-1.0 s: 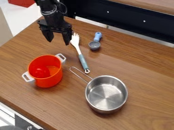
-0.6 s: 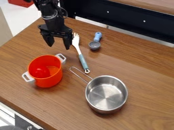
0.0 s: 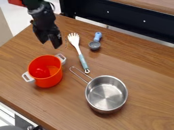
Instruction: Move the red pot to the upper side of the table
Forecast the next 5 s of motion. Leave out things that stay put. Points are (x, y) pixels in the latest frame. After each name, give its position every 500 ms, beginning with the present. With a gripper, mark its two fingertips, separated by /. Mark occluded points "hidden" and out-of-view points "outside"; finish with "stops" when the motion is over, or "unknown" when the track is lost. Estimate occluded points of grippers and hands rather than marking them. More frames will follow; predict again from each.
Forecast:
red pot with white handles: (45, 71) (45, 71) (41, 74) (42, 73) (48, 71) (57, 67) (55, 57) (66, 44) (100, 39) (122, 44) (144, 49)
red toy tomato: (41, 74) (42, 74) (37, 77) (38, 75) (46, 73) (61, 66) (60, 53) (70, 39) (100, 34) (121, 41) (141, 47)
black robot gripper: (43, 44)/(56, 49) (35, 54)/(46, 62) (36, 61)/(45, 70) (40, 63)/(49, 72) (44, 63)/(51, 70) (45, 61)/(48, 64) (42, 54)/(45, 56) (51, 44)/(55, 45) (83, 40)/(87, 40) (105, 46)/(110, 46) (127, 53)/(132, 52)

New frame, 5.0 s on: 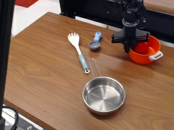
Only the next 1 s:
red pot with white handles: (144, 49) (138, 48) (133, 48)
red toy tomato: (141, 47) (136, 46) (130, 44)
black robot gripper: (127, 53)/(132, 52) (119, 51)/(127, 50) (111, 49)/(122, 48)

